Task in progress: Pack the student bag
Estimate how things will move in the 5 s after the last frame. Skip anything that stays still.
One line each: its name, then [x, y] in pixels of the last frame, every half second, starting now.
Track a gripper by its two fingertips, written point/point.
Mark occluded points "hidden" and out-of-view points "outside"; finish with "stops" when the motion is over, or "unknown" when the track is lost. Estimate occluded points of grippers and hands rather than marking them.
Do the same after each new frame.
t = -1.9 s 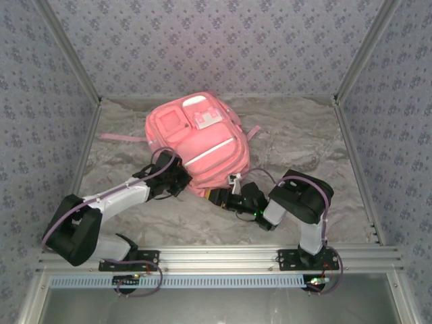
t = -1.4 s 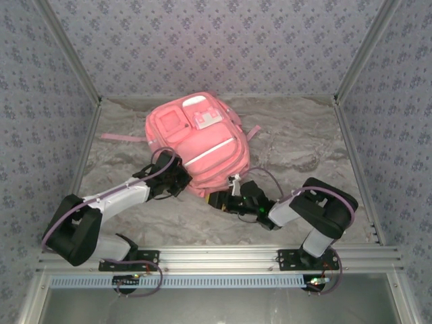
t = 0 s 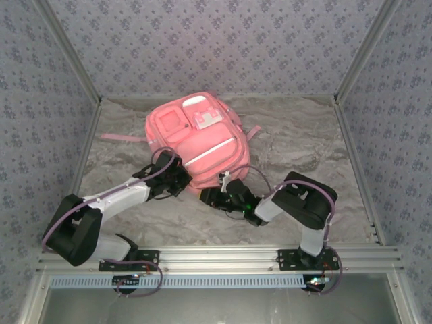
robot's left gripper: [190, 180]/[190, 180] [187, 178]/[187, 178] [183, 175]/[183, 175] [173, 171]/[173, 171] [173, 180]/[181, 173] [179, 194]/[189, 184] [179, 197]/[188, 188] [175, 167]/[187, 160] [195, 164]/[204, 161] [165, 171]/[176, 166] [165, 183]/[171, 174]
robot's right gripper: [199, 195]/[201, 196] [205, 196]/[205, 196] [214, 194]/[215, 194] [227, 189]/[227, 189] [219, 199]/[219, 199] [206, 207]/[207, 207] stops

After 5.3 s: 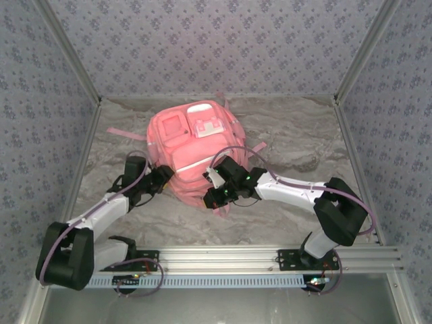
pink backpack: [198, 151] [198, 150] [197, 148] [197, 146] [197, 145] stops
robot's left gripper: [169, 180]/[173, 173] [171, 171]/[171, 171] [168, 167]/[168, 167] [163, 161]/[168, 156] [163, 185]/[169, 175] [165, 187]/[171, 178] [171, 177]/[171, 177] [169, 174]/[169, 174] [168, 171]/[168, 171] [165, 167]/[165, 167] [155, 168]/[163, 162]
robot's right gripper: [205, 205]/[205, 205] [208, 205]/[208, 205] [217, 195]/[217, 195] [200, 197]/[200, 197] [185, 194]/[185, 194] [184, 195]/[184, 195] [187, 195]/[187, 195] [200, 190]/[200, 190] [220, 182]/[220, 182] [235, 174]/[235, 174] [235, 173]/[235, 173]

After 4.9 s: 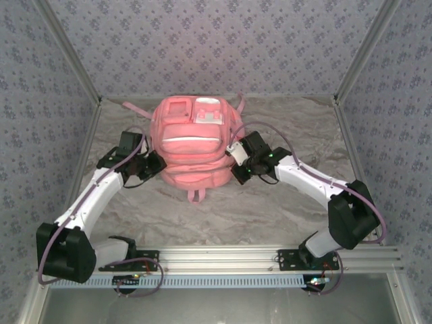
pink backpack: [196, 141] [191, 149] stops
robot's left gripper: [162, 167]/[163, 165] [163, 178]/[174, 167] [174, 193]/[182, 181] [180, 186]/[180, 186] [179, 183]/[179, 183] [177, 183]/[177, 183] [179, 185]/[179, 185] [179, 181]/[179, 181] [179, 182]/[179, 182] [177, 180]/[177, 180] [176, 184]/[179, 180]
robot's right gripper: [235, 171]/[235, 171] [212, 193]/[212, 193] [202, 194]/[202, 194] [205, 196]/[205, 196] [216, 187]/[217, 187] [235, 175]/[235, 175] [235, 175]/[240, 173] [221, 193]/[229, 186] [212, 187]/[216, 183] [220, 180]/[220, 180] [227, 179]/[227, 179]

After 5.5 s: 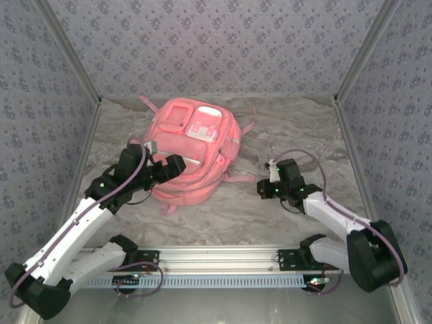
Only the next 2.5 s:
robot's left gripper: [164, 172]/[182, 163] [125, 148]/[149, 141] [113, 168]/[134, 160] [125, 158]/[147, 155] [125, 159]/[146, 157] [124, 155]/[146, 153]
robot's right gripper: [257, 187]/[259, 186] [271, 154]/[296, 153] [299, 155]/[326, 159] [296, 162]/[320, 167] [285, 161]/[308, 161] [286, 152]/[310, 153]

